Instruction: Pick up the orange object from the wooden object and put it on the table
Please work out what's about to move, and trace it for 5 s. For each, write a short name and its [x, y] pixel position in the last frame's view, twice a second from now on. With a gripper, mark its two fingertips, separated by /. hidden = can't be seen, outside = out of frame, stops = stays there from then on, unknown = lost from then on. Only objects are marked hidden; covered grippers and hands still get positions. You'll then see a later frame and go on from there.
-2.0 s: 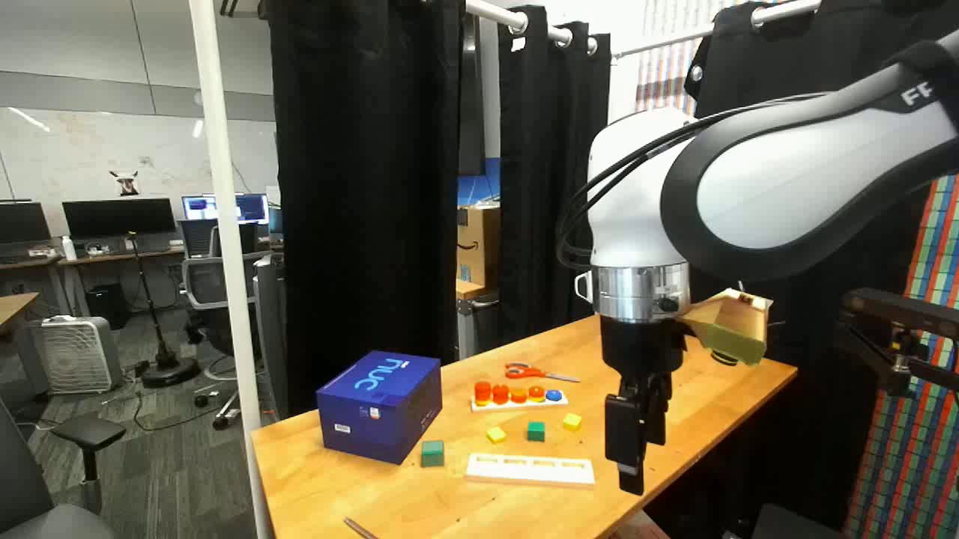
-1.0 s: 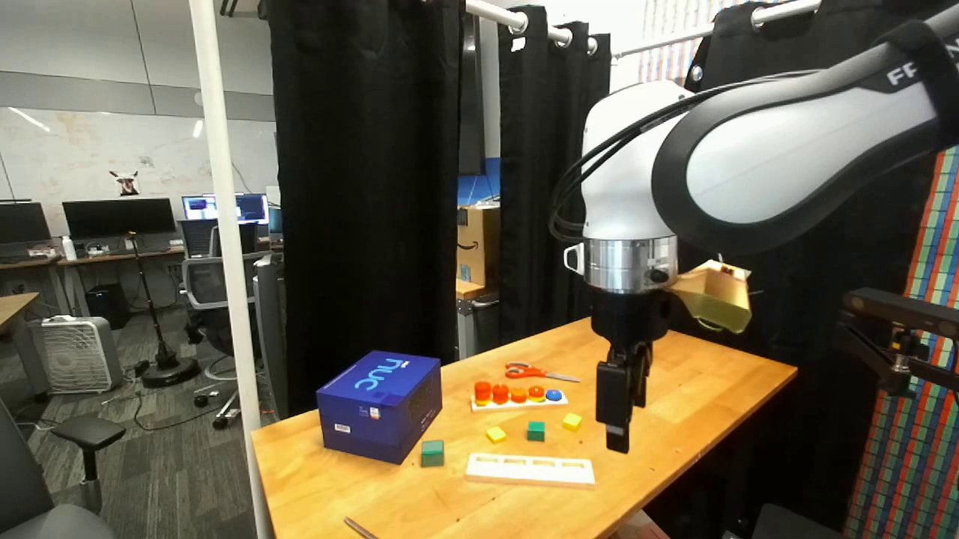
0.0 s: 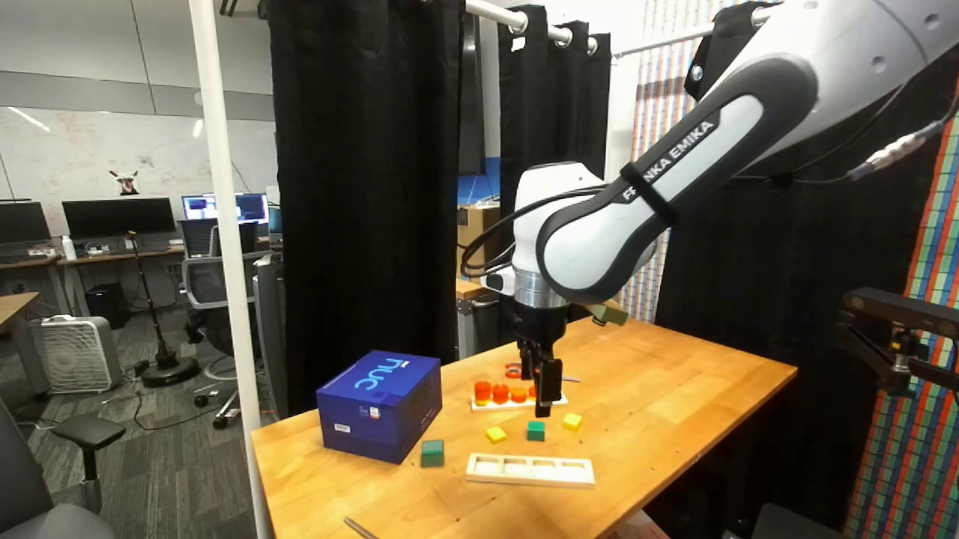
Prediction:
gripper: [528, 378]/[542, 413] [507, 369]/[519, 398] [497, 366]/[503, 391] [490, 368]/[494, 391] [490, 377]/[494, 399] [488, 376]/[492, 397] [483, 375]/[486, 395] [483, 374]/[485, 394] [482, 378]/[484, 391] stops

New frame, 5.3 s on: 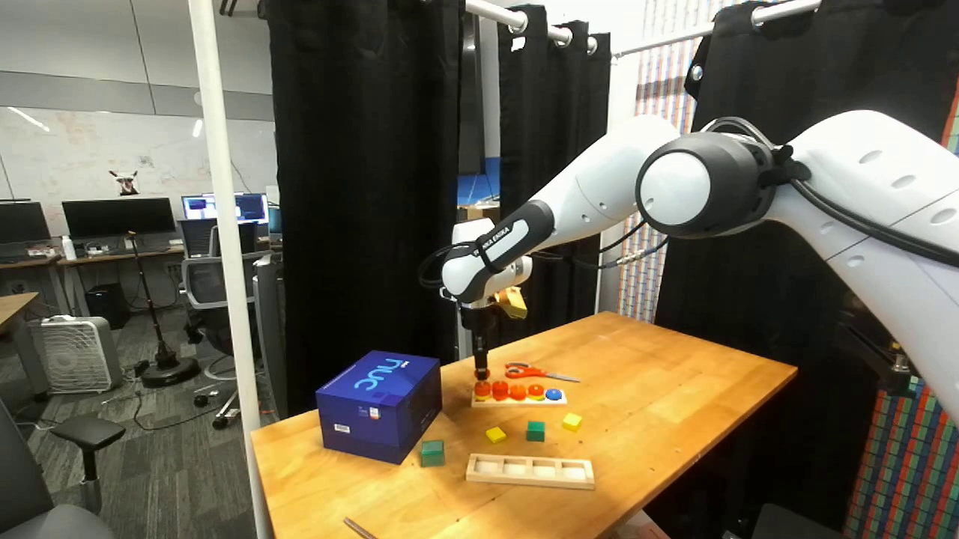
orange ring: [482, 373] [502, 364] [554, 378] [595, 401] [610, 416] [612, 425] stops
gripper: [483, 369]/[484, 378] [501, 357]/[501, 366] [558, 371]/[556, 380] [600, 397]/[596, 406] [613, 413]/[608, 421] [617, 417]/[610, 427] [624, 412]/[609, 429] [666, 395]/[649, 409] [701, 355]/[683, 366] [723, 302]/[722, 317] [767, 281]/[807, 292]

